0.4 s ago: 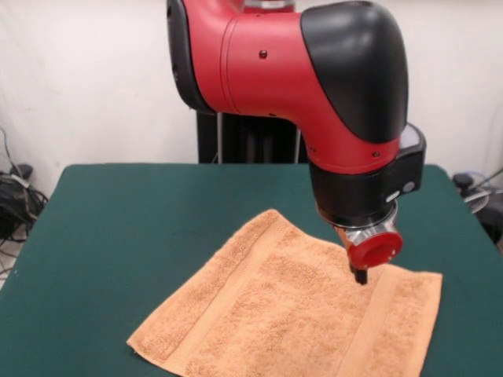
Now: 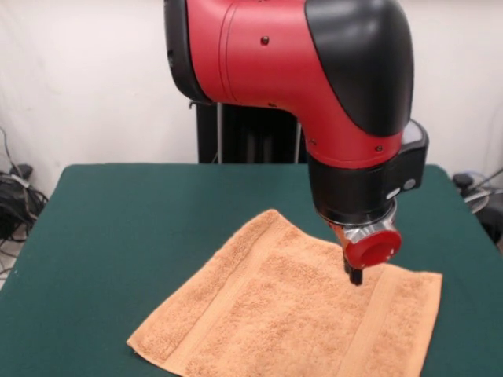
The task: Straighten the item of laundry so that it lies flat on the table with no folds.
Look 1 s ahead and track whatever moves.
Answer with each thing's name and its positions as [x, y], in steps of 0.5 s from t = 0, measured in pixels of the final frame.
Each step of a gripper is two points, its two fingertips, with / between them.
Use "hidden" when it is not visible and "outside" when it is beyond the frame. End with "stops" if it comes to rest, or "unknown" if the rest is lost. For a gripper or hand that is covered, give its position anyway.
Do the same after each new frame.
gripper: [354, 275]/[354, 275] [344, 296]/[344, 296] [334, 322]/[334, 322]

